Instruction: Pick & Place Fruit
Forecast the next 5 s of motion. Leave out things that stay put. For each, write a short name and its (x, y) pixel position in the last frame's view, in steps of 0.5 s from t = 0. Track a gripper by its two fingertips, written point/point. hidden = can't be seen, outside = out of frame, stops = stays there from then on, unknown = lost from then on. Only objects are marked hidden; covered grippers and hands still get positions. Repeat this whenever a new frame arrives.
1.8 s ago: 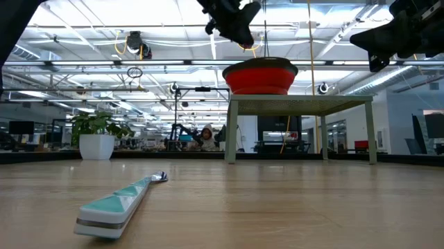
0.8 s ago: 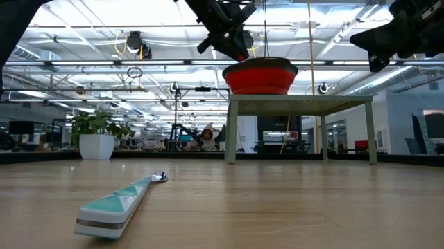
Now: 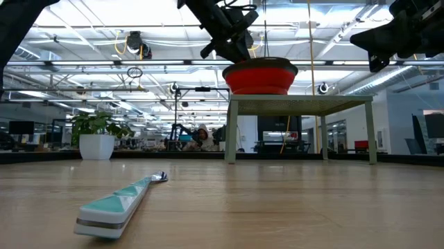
robot's left gripper: (245, 65)/(250, 63) (246, 66)/(250, 63) (242, 68)/(252, 63) (239, 49)/(249, 41) (222, 13)/outside (191, 14)/outside (152, 63)/(175, 47) (130, 94)/(161, 76) (126, 167)/(165, 150) (138, 186)/(177, 172) (105, 200)/(144, 191)

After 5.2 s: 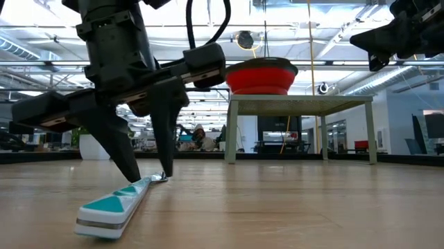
knife with teal and white handle: (123, 203) (83, 198) (88, 191) (100, 186) (114, 179) (133, 172) (150, 164) (160, 159) (160, 162) (153, 171) (146, 173)
robot's left gripper: (104, 200)/(135, 194) (111, 200)/(114, 199) (137, 179)/(137, 178) (146, 173)/(146, 173) (155, 171)/(155, 171) (164, 166)/(164, 165) (182, 151)/(182, 151) (187, 138)/(187, 138) (181, 147)/(181, 147) (179, 161)/(179, 161) (178, 166)/(179, 166)

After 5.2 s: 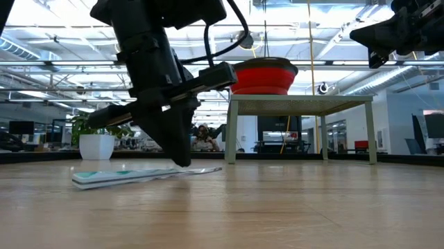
knife with teal and white handle: (143, 176) (143, 176) (143, 176) (141, 175) (142, 174) (160, 151) (199, 100) (238, 49) (246, 37) (248, 31) (250, 25)
robot's left gripper: (183, 165)/(186, 164) (175, 168)/(195, 162) (156, 182)/(184, 176) (151, 196)/(162, 196) (161, 191)/(161, 191) (181, 151)/(182, 150) (220, 74)/(222, 73) (247, 36)/(247, 35) (248, 30)/(249, 28) (249, 22)/(250, 21) (249, 16)/(249, 16)
robot's right gripper: (351, 37)/(351, 37) (351, 37)/(351, 37) (351, 37)/(351, 37) (351, 37)/(351, 37) (351, 37)/(351, 37) (351, 37)/(351, 37) (357, 32)/(357, 32) (344, 22)/(344, 22) (313, 12)/(308, 20) (275, 12)/(270, 34) (264, 12)/(265, 38)

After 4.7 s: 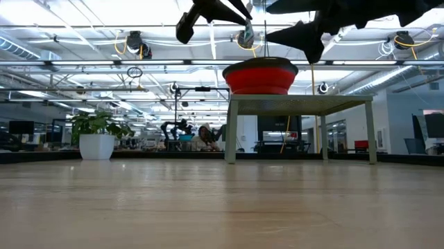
knife with teal and white handle: (248, 28) (250, 23) (249, 21) (255, 20) (262, 20) (277, 15) (306, 17) (329, 38) (329, 62) (324, 79) (320, 90)
robot's left gripper: (248, 20)/(250, 19) (248, 15)/(250, 13) (246, 12)/(248, 10) (247, 11)/(249, 8) (250, 7)/(251, 4) outside outside outside (269, 2)/outside (267, 29)/(269, 26) (270, 33)/(271, 31)
robot's right gripper: (268, 14)/(267, 38) (261, 7)/(261, 35) (238, 12)/(242, 37) (241, 27)/(241, 32) (247, 28)/(248, 31) (271, 26)/(271, 29) (304, 18)/(304, 21) (335, 51)/(336, 53) (333, 69)/(334, 71) (319, 81)/(321, 83) (315, 90)/(317, 92)

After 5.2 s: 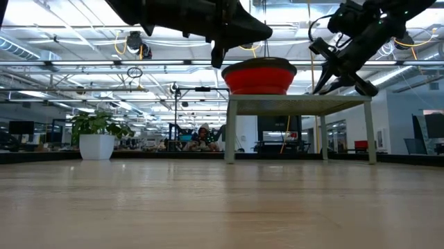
robot's right gripper: (313, 93)/(315, 95) (311, 95)/(314, 98) (312, 95)/(315, 99) (311, 95)/(316, 99) (312, 95)/(315, 98) (315, 85)/(317, 87) (307, 73)/(308, 75) (303, 88)/(304, 89) (304, 97)/(304, 97) (308, 99)/(308, 99) (308, 87)/(309, 87)

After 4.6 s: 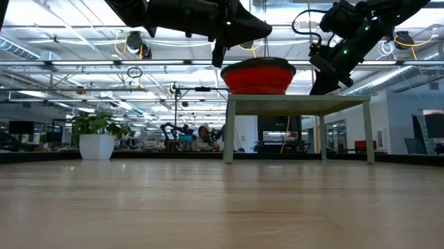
knife with teal and white handle: hidden hidden hidden (336, 95) (337, 95) (339, 95) (340, 95) (344, 93) (346, 93) (343, 93) (340, 94)
robot's right gripper: (308, 99)/(308, 99) (311, 85)/(311, 85) (318, 92)/(322, 94) (322, 98)/(328, 100) (326, 100)/(328, 101) (329, 101)/(331, 101) (332, 102)/(335, 103) (341, 96)/(344, 96) (340, 96)/(344, 97) (332, 97)/(336, 98) (331, 97)/(337, 99)

